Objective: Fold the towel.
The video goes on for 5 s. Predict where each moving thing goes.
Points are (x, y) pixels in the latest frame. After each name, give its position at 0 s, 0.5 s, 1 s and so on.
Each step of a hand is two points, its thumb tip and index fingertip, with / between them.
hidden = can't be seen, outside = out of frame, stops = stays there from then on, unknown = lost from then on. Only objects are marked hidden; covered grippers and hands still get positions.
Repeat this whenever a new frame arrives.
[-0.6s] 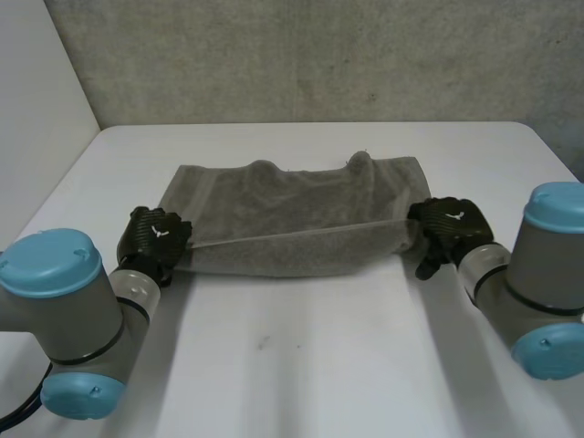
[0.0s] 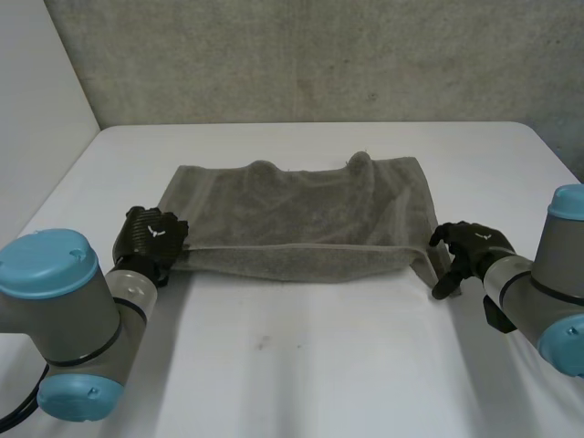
grey towel: (301, 222) (302, 221) (304, 220) (302, 226) (299, 233) (300, 240) (307, 244) (311, 244) (315, 248) (310, 254) (308, 256)
left black robot hand: (180, 255)/(186, 230) (167, 272)/(180, 235) (155, 289)/(175, 240) (156, 269)/(174, 224) (160, 239)/(175, 202) (164, 217)/(179, 179) (164, 229)/(186, 158) (159, 243)/(183, 162) (159, 252)/(183, 171) (159, 256)/(179, 174) (195, 249)/(214, 164)
right black robot hand: (438, 294)/(433, 242) (457, 270)/(449, 222) (476, 247)/(465, 202) (469, 229)/(458, 192) (455, 213)/(446, 183) (447, 196)/(436, 164) (459, 221)/(441, 170) (485, 268)/(470, 230) (444, 261)/(427, 227) (275, 282)/(249, 249) (324, 264)/(299, 195)

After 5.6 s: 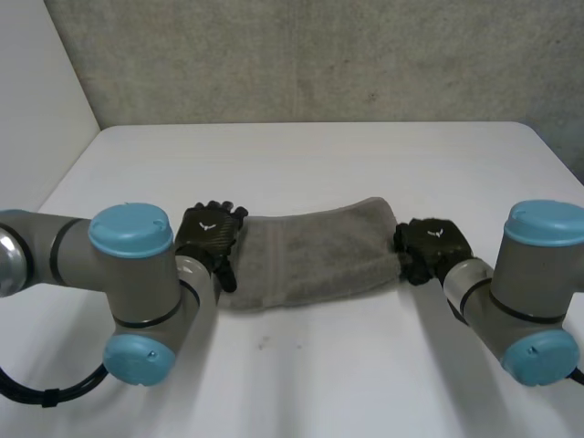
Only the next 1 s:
grey towel: (308, 256) (264, 262) (265, 263)
left black robot hand: (230, 288)/(244, 213) (172, 272)/(182, 186) (241, 249)/(250, 165)
right black robot hand: (412, 276)/(399, 242) (242, 290)/(212, 249) (297, 254)/(281, 181)

